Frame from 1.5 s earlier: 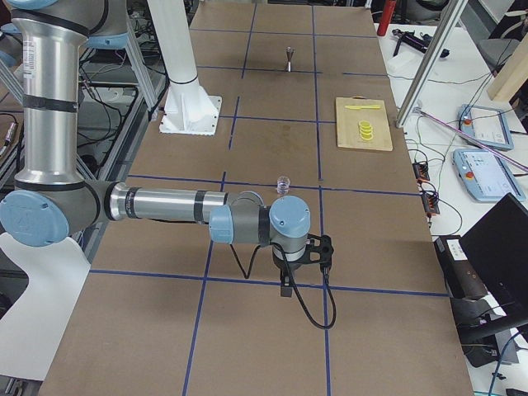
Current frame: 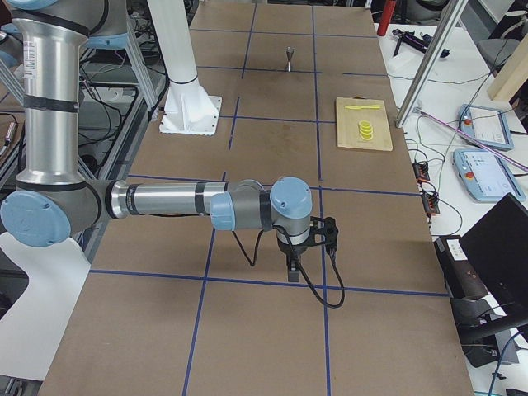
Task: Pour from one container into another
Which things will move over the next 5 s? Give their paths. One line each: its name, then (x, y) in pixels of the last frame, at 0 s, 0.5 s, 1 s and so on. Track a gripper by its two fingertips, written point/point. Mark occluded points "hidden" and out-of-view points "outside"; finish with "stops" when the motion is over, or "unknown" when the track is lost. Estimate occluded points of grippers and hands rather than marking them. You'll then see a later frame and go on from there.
robot's left gripper: (292, 3)/(291, 8) (279, 24)/(280, 28) (273, 36)/(275, 42) (271, 41)/(273, 50) (275, 50)/(279, 59) (281, 49)/(285, 58) (285, 55)/(289, 63) (287, 55)/(292, 63) (288, 55)/(292, 64) (289, 59)/(293, 67) (289, 60)/(293, 67)
robot's right gripper: (294, 247)/(294, 277) (293, 247)/(292, 276) (294, 245)/(293, 275) (296, 240)/(293, 270) stops

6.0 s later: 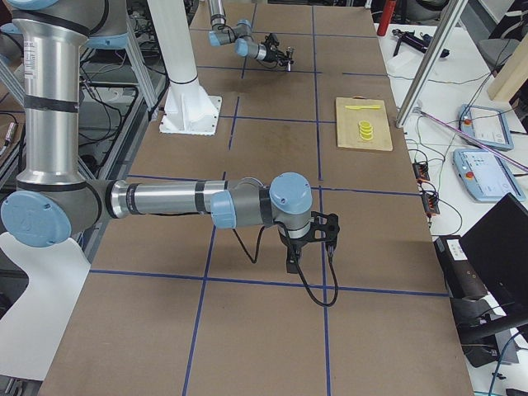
metal jigger: (290, 59) (293, 56) (296, 52) (299, 48) (301, 47) (301, 49) (299, 56) (298, 59) (298, 61) stops
robot's left gripper: (291, 61)/(294, 66) (294, 60)/(295, 62) (299, 52)/(300, 53) (303, 53)/(304, 55) (305, 53)/(305, 55) (305, 55)/(305, 57) (303, 61)/(301, 63) (302, 66)/(300, 69) stops
robot's right gripper: (299, 238)/(295, 267) (298, 236)/(295, 265) (299, 228)/(296, 257) (301, 199)/(299, 227) (297, 174)/(296, 199) (291, 151)/(289, 174) (288, 142)/(285, 163) (285, 144)/(281, 165) (276, 155)/(272, 174) (272, 157)/(270, 175) (268, 170)/(267, 188)

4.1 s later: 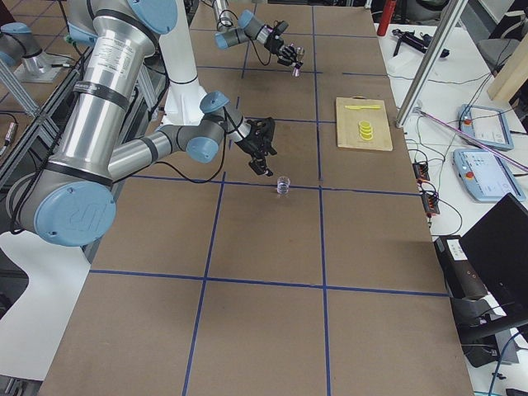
robot's right gripper: (275, 156)/(272, 175) (271, 158)/(269, 176) (267, 172)/(267, 190) (267, 174)/(268, 190) (269, 174)/(270, 190) (276, 179)/(277, 195) (284, 180)/(285, 196) (287, 180)/(289, 195) (288, 178)/(290, 194) stops

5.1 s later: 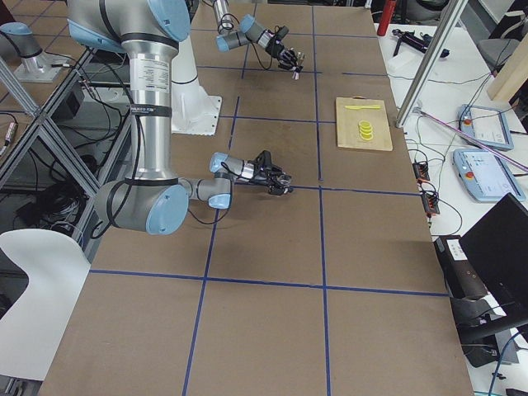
metal jigger: (298, 66) (297, 68) (296, 69) (295, 71) (294, 79) (292, 87) (290, 93) (289, 94) stops
small clear glass cup: (284, 184) (288, 174) (292, 163) (296, 153) (299, 130) (302, 106) (303, 90) (300, 86) (298, 83) stops
robot's left gripper: (302, 71)/(300, 74) (302, 70)/(300, 73) (302, 71)/(300, 73) (299, 76)/(297, 78) (297, 88)/(295, 91) (297, 96)/(295, 98) (294, 99)/(292, 101) stops
robot's right gripper: (291, 179)/(292, 191) (296, 179)/(297, 188) (300, 167)/(302, 176) (302, 149)/(306, 157) (306, 121)/(311, 127) (309, 98)/(314, 101) (311, 86)/(316, 88) (309, 82)/(315, 82) (304, 83)/(310, 82) (300, 83)/(306, 81) (297, 83)/(303, 80)

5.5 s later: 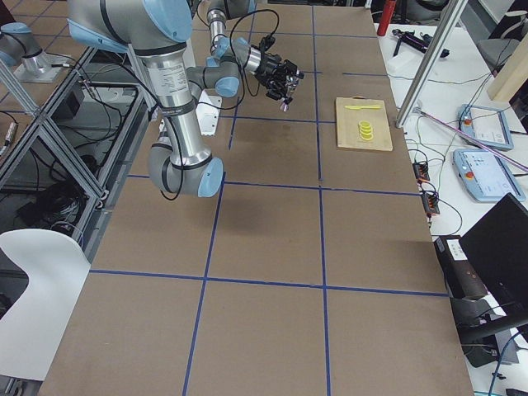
small clear glass cup: (293, 80) (294, 79) (295, 78) (296, 78) (297, 78) (296, 77) (296, 76) (296, 73) (298, 70) (304, 74) (309, 79)
robot's right gripper: (298, 82)/(303, 78) (299, 82)/(305, 76) (300, 80)/(306, 73) (302, 81)/(307, 74) (303, 81)/(308, 74) (303, 81)/(308, 73) (302, 77)/(307, 71) (302, 76)/(307, 70) (304, 71)/(309, 67) (311, 72)/(315, 69) (317, 78)/(321, 78)

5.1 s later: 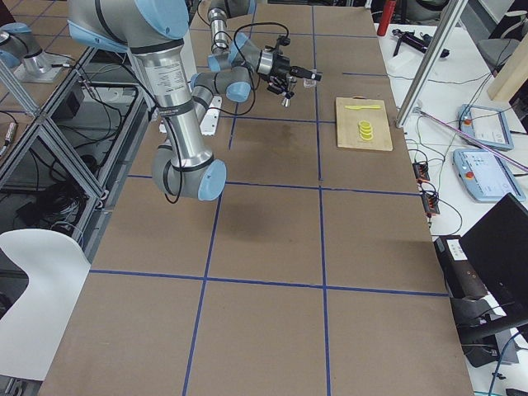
metal jigger: (289, 92) (292, 83) (295, 74) (296, 65) (297, 57) (297, 52) (297, 46) (297, 48) (296, 49) stops
small clear glass cup: (310, 79) (307, 96) (303, 113) (297, 133) (295, 144) (293, 150) (292, 156) (292, 157) stops
robot's left gripper: (293, 97)/(291, 99) (297, 90)/(295, 92) (300, 80)/(299, 82) (300, 69)/(299, 71) (302, 59)/(301, 61) (300, 56)/(300, 58) (300, 51)/(301, 53) (301, 49)/(302, 51) (300, 53)/(300, 55) stops
robot's right gripper: (318, 79)/(321, 80) (316, 92)/(318, 98) (311, 108)/(313, 116) (305, 131)/(306, 140) (303, 144)/(303, 154) (302, 150)/(301, 160) (301, 156)/(300, 166) (301, 157)/(299, 167) stops

